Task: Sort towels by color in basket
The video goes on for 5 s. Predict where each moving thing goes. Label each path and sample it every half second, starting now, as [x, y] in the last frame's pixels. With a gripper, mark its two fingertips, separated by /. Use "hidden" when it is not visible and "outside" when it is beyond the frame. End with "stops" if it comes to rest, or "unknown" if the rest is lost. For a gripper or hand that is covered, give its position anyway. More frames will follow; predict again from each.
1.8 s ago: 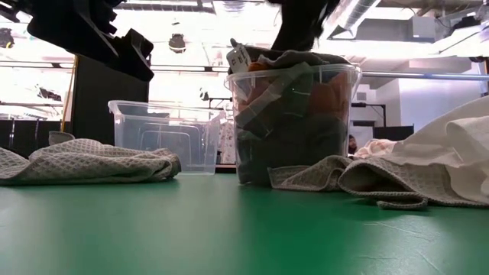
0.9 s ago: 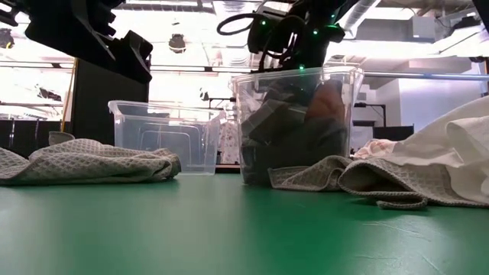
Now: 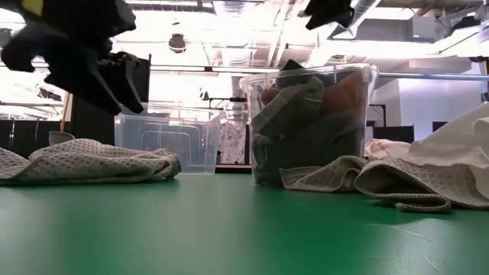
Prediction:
light gray waffle towel: [86, 163] [86, 163] [86, 167] [90, 166] [150, 130] [172, 69] [178, 38] [171, 80] [162, 123] [162, 141] [164, 150]
left gripper: [118, 115]/[141, 113] [113, 154]/[126, 150] [109, 174]/[118, 170] [113, 173]/[119, 170] [182, 89]/[187, 84] outside outside [183, 50]/[189, 47] [172, 94]/[176, 91] [169, 101]/[173, 99] [175, 87]/[179, 85]

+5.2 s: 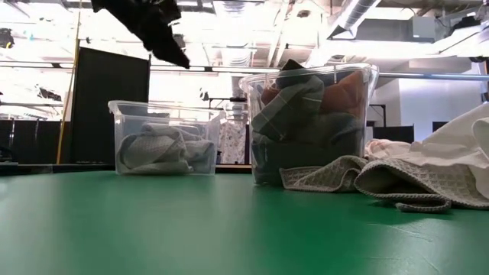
white towel: [469, 147] [469, 147] [468, 146] [452, 148] [415, 155] [379, 162] [337, 150] [287, 107] [236, 64] [194, 40] [175, 56]
left gripper: [186, 69]/[190, 66] [197, 40]/[207, 37] [187, 60]/[218, 62] [194, 111]/[240, 115] [240, 143]/[282, 131] [287, 176]/[323, 147] [315, 195]/[348, 156] outside outside [180, 11]/[185, 8] [179, 35]/[184, 31]
right gripper: outside outside outside outside outside outside [400, 133]/[417, 143] [434, 150]/[447, 157] [468, 167]/[477, 172] [481, 174]/[487, 177] [481, 174]/[487, 177]

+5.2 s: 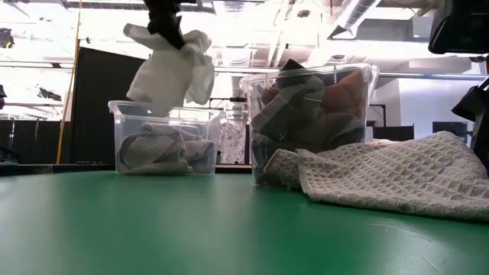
white towel: [171, 70] [170, 100] [167, 124] [162, 130] stops
light gray waffle towel: [399, 176] [399, 176] [399, 176] [399, 176] [397, 177] [393, 177] [390, 177] [390, 182] [388, 186] [297, 185] [229, 149]
left gripper: [179, 50]/[184, 47] [176, 93]/[182, 90] [173, 127]/[178, 124] [169, 124]/[174, 122] [179, 104]/[190, 103] [205, 108]/[232, 112] [230, 112]/[274, 120] [329, 186]/[348, 163] [329, 206]/[336, 192] [234, 186]/[243, 178] [189, 113]/[198, 108]
right gripper: [481, 174]/[487, 177] [481, 174]/[487, 177] [482, 174]/[487, 177] [482, 172]/[487, 175] [471, 159]/[484, 163] [449, 133]/[472, 140] [426, 107]/[460, 116] [470, 88]/[487, 105] outside [452, 146]/[460, 145] [444, 143]/[452, 143]

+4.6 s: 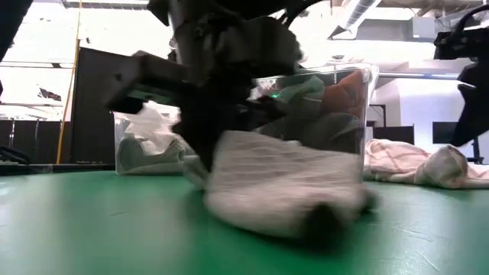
clear bin of dark towels: [308, 126] [308, 126] [308, 126] [308, 126] [308, 126] [308, 126] [301, 126] [295, 127] stops
dark gray towel: [306, 85] [306, 85] [306, 85] [306, 85] [306, 85] [306, 85] [299, 85] [293, 86] stops
light gray waffle towel: [279, 185] [217, 140] [178, 104] [174, 87] [180, 99] [180, 119] [179, 126] [179, 125] stops
cream towel with red stripes: [425, 163] [425, 163] [425, 163] [425, 163] [425, 163] [425, 163] [422, 163] [419, 163] [415, 165] [413, 165] [401, 143]
left gripper: [215, 182]/[225, 176] [182, 96]/[191, 92] [162, 41]/[170, 37] [161, 42]/[168, 40] [174, 77]/[179, 74] [173, 111]/[179, 108] [173, 121]/[178, 119] [180, 113]/[185, 111] [189, 95]/[193, 93] [200, 69]/[204, 66] [208, 54]/[212, 51]
right gripper: [452, 146]/[460, 145] [442, 142]/[450, 142] [433, 139]/[441, 140] [425, 138]/[432, 140] [419, 137]/[426, 140] [408, 133]/[414, 135] [386, 138]/[392, 138] [396, 158]/[406, 153] [401, 171]/[410, 167] [399, 172]/[406, 171] [389, 128]/[396, 127]

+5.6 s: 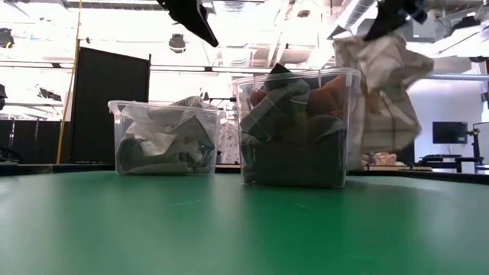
light gray waffle towel: [179, 121] [179, 121] [179, 121] [179, 121] [179, 121] [179, 122] [180, 128] [181, 134] [182, 137] stops
cream towel with red stripes: [378, 99] [315, 37] [279, 37] [275, 42] [256, 46] [202, 56] [169, 89] [168, 109] [169, 119] [170, 119] [173, 117]
left gripper: [214, 47]/[219, 44] [241, 17]/[244, 12] [260, 13]/[266, 3] [273, 13]/[277, 4] [259, 16]/[263, 10] [206, 33]/[211, 29] [176, 76]/[181, 73] [172, 115]/[178, 112] [170, 124]/[176, 122] [171, 124]/[177, 122] [173, 122]/[181, 119]
right gripper: [362, 41]/[369, 42] outside outside outside outside [314, 11]/[320, 19] [344, 20]/[351, 26] [350, 22]/[358, 29] [358, 46]/[368, 50] [378, 89]/[389, 89] [372, 136]/[381, 134]

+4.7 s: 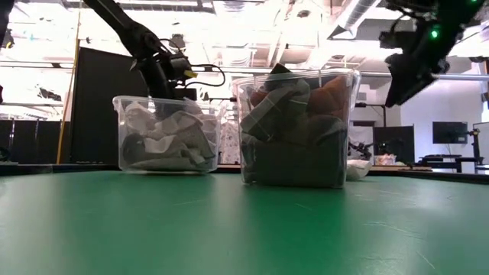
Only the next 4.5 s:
white towel: [338, 168] [338, 168] [335, 168] [332, 168] [333, 160] [341, 139] [344, 104] [339, 47] [335, 40] [334, 31]
left gripper: [171, 125]/[177, 122] [175, 120]/[183, 117] [178, 104]/[185, 101] [181, 88]/[186, 85] [193, 74]/[197, 71] [217, 65]/[221, 61] [246, 51]/[250, 45] [281, 32]/[285, 21] [305, 17]/[309, 7] [320, 5]/[325, 0]
right gripper: [386, 106]/[398, 105] [362, 157]/[370, 153] [350, 162]/[357, 160] [337, 167]/[345, 167] [334, 151]/[341, 153] [344, 103]/[351, 107] [351, 53]/[357, 57] [353, 0]/[359, 0] outside outside

